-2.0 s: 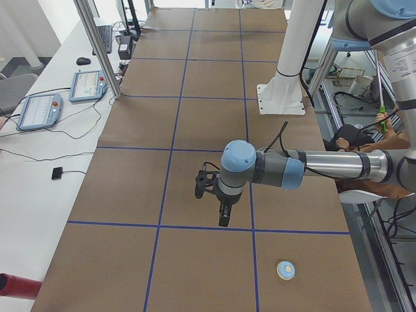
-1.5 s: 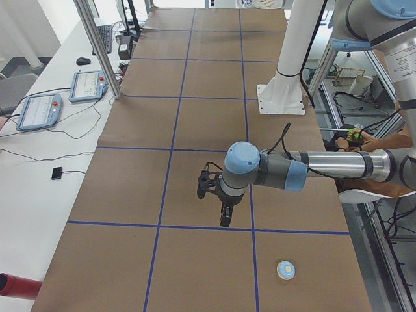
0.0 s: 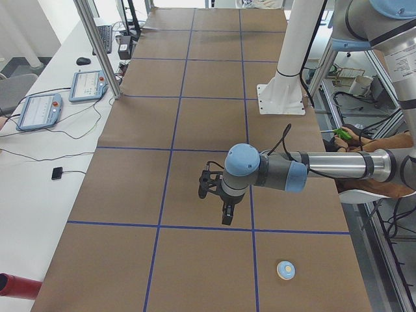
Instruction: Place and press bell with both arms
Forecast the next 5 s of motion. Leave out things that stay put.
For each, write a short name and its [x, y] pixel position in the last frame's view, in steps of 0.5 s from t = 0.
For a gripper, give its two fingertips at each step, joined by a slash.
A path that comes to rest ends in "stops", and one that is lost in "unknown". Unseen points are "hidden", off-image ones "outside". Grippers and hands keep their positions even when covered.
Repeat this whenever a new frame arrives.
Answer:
robot's left gripper: [224, 220]/[228, 197] [228, 226]/[230, 202] [246, 252]/[244, 231] [275, 260]/[274, 258] [294, 273]/[294, 273] [293, 269]/[293, 269] [282, 265]/[282, 263] [286, 278]/[280, 255] [280, 279]/[273, 254] [281, 279]/[275, 255] [284, 280]/[279, 256]

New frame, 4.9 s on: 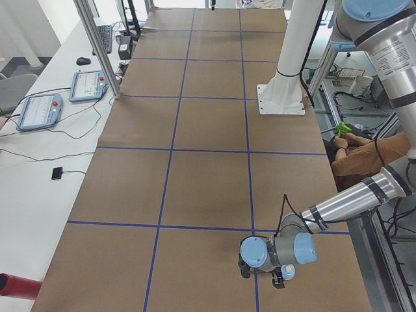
small blue bell: [286, 270] [286, 270] [286, 270] [286, 270] [286, 270] [287, 271] [285, 268] [257, 230] [229, 182] [214, 132] [206, 105]
robot's left gripper: [283, 280]/[278, 255] [285, 282]/[281, 258] [288, 285]/[283, 260] [287, 285]/[283, 260] [287, 284]/[283, 260] [287, 280]/[284, 263] [284, 275]/[282, 258] [258, 242]/[257, 227] [219, 186]/[219, 173] [203, 133]/[203, 123] [205, 101]/[205, 93]

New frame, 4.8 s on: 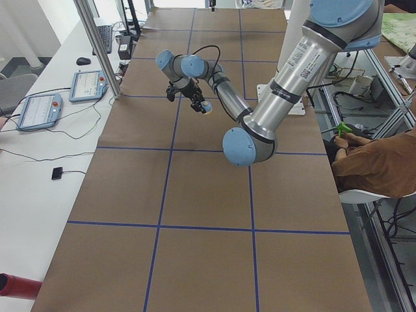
small blue bell: [206, 107] [206, 103] [206, 98] [205, 95] [205, 96] [205, 96] hidden hidden hidden hidden hidden
robot's left gripper: [204, 113]/[204, 105] [203, 97]/[202, 89] [204, 97]/[204, 91] [205, 99]/[205, 92] [206, 99]/[206, 92] [201, 97]/[201, 88] [194, 98]/[193, 87] [193, 120]/[194, 105] [193, 139]/[196, 123] [196, 145]/[199, 129] [196, 145]/[199, 129]
robot's right gripper: [213, 13]/[211, 9] [212, 13]/[210, 9] [213, 14]/[210, 10] [212, 14]/[211, 10] [213, 14]/[211, 10] [209, 16]/[207, 12] [197, 25]/[198, 20] [199, 50]/[201, 45] [207, 76]/[207, 75] [208, 89]/[208, 89] [206, 92]/[206, 92]

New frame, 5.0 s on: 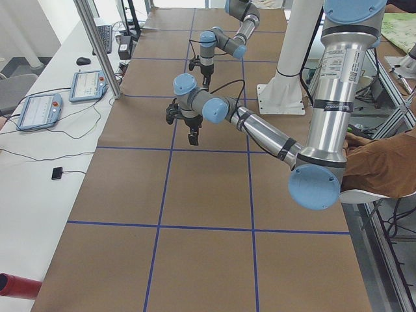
robot's left gripper: [196, 145]/[199, 129] [197, 144]/[200, 128] [198, 143]/[201, 127] [198, 147]/[201, 130] [195, 168]/[202, 150] [194, 203]/[203, 183] [197, 218]/[207, 196] [203, 220]/[211, 198] [205, 220]/[213, 198] stops
robot's right gripper: [206, 92]/[206, 92] [204, 93]/[204, 93] [204, 91]/[204, 91] [200, 69]/[200, 69] [200, 39]/[200, 38] [205, 14]/[204, 11] [215, 4]/outside stops

